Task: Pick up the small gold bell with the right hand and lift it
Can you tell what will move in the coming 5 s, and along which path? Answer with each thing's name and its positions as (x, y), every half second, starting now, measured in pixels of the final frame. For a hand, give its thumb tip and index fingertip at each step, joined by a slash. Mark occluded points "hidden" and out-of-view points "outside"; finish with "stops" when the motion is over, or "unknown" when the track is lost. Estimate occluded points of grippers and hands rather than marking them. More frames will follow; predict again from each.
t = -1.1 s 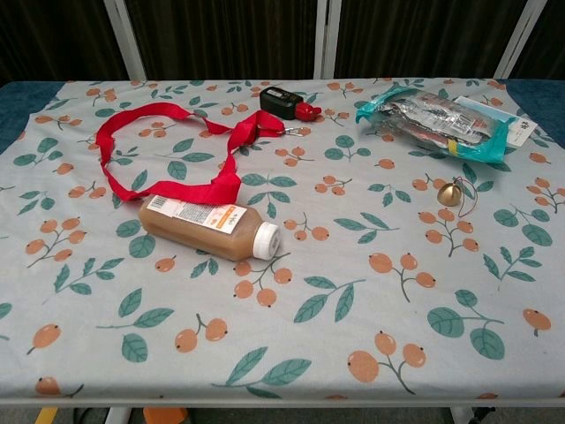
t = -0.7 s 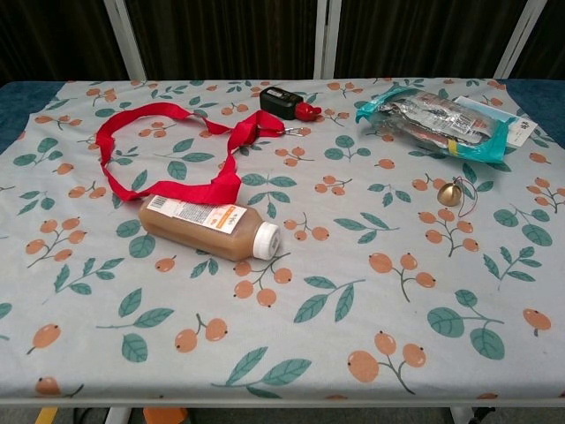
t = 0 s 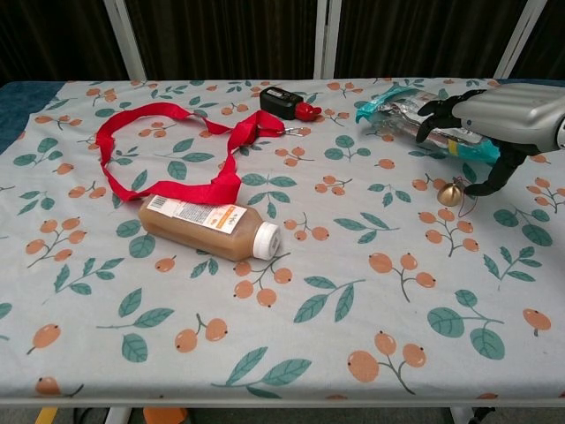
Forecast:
small gold bell with red string: (450, 193) (450, 193) (450, 193) (450, 193) (449, 193) (448, 192) (445, 161) (432, 44) (422, 22) (469, 40) (468, 75)
robot hand: (465, 191)/(418, 141) (465, 186)/(432, 158) (463, 191)/(438, 172) (459, 189)/(443, 177) (457, 187)/(447, 179) (454, 183)/(450, 179) (453, 152)/(450, 148) (447, 34)/(442, 25) (439, 10)/(434, 4) (483, 29)/(476, 18) (480, 64)/(474, 55)

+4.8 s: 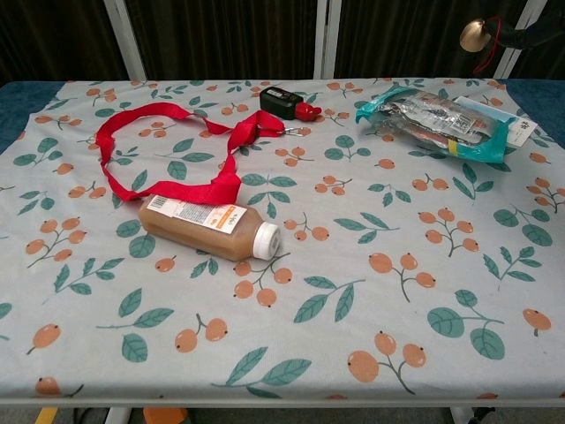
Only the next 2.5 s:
small gold bell with red string: (476, 35) (457, 133) (465, 193) (459, 201) (454, 204) (454, 204)
robot hand: (488, 25)/(481, 14) (469, 123)/(464, 117) (472, 185)/(468, 181) (468, 193)/(463, 189) (477, 196)/(461, 179) outside

